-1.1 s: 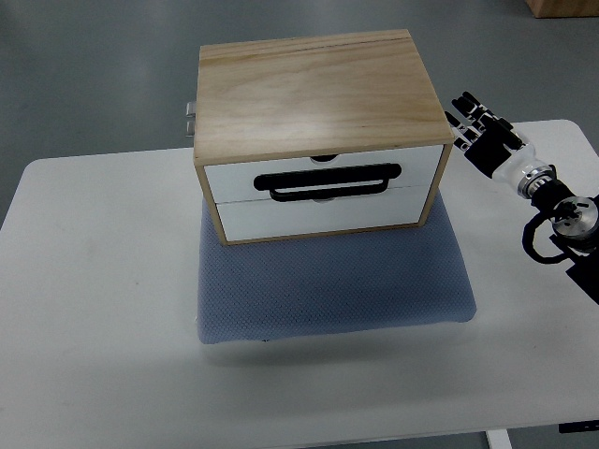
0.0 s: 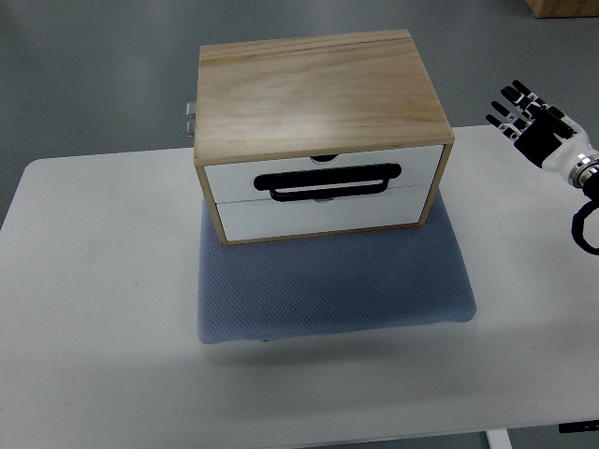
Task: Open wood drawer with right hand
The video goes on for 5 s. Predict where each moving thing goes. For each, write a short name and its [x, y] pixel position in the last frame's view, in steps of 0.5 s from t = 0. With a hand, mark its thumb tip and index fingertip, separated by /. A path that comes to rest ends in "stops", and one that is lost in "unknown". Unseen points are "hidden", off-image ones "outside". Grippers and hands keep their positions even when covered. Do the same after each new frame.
black and white robot hand: [506, 93]/[515, 82] [542, 58]/[546, 43] [560, 29]/[556, 10] [509, 44]/[485, 10] [438, 125]/[412, 61] [396, 183]/[366, 122] [383, 216]/[344, 155] [378, 239]/[332, 183] [380, 239]/[347, 185] [382, 241]/[353, 188] [384, 252]/[354, 200]

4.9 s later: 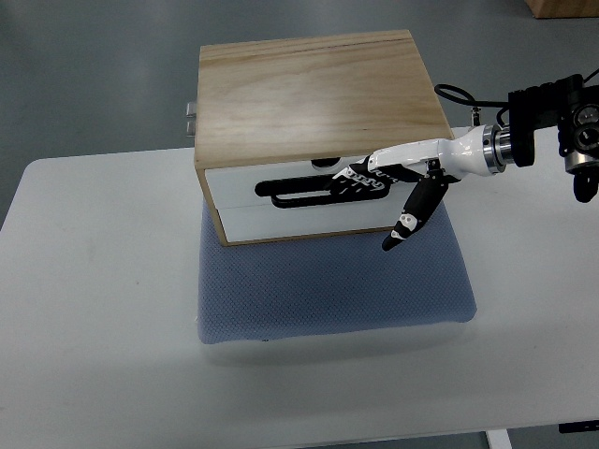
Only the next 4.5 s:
white-fronted wooden drawer with black handle: [325, 178] [327, 189] [329, 193] [329, 194] [330, 197] stops
black and white robot hand: [384, 249]/[354, 197] [387, 265]/[355, 211] [394, 268]/[358, 216] [403, 275]/[365, 221] [414, 283]/[375, 227] [424, 274]/[388, 220] [437, 221]/[407, 168] [458, 110]/[436, 71] [476, 36]/[472, 22] [479, 73]/[494, 56]

